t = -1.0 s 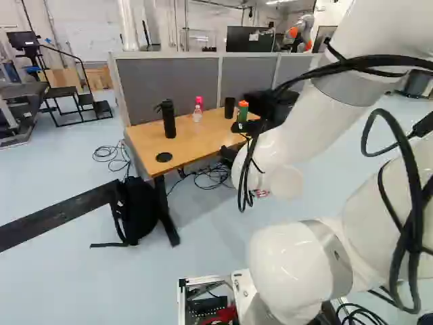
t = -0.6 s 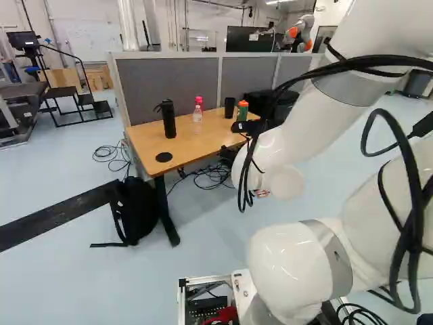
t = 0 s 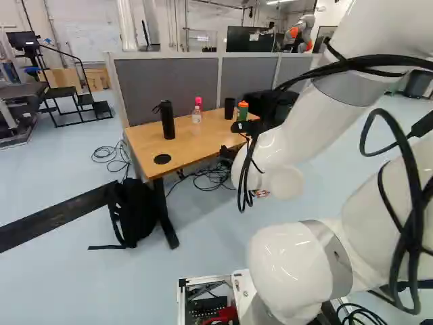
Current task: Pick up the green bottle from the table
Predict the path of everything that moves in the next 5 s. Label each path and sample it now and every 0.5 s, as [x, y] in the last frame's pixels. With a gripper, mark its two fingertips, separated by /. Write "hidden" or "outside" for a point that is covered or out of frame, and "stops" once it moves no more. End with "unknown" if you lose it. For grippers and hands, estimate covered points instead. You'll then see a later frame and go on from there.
green bottle with orange cap: [242, 113] [236, 123] [233, 133] [233, 142] [233, 146] [233, 146] [233, 146] [233, 143] [233, 140] hidden hidden
robot's right gripper: [221, 145]/[251, 144] [221, 145]/[251, 144] [221, 145]/[251, 144] [221, 142]/[250, 142] [221, 139]/[249, 138] [219, 148]/[245, 147] [220, 146]/[239, 145] [224, 144]/[235, 144] [225, 138]/[236, 137] [225, 131]/[237, 131] [225, 132]/[237, 132]

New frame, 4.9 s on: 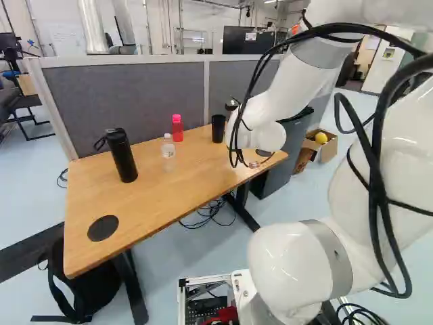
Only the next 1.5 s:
green bottle with orange cap: hidden [236, 132] [237, 138] [238, 145]
robot's right gripper: [225, 131]/[237, 131] [225, 133]/[237, 133] [226, 136]/[238, 135] [228, 141]/[240, 140]

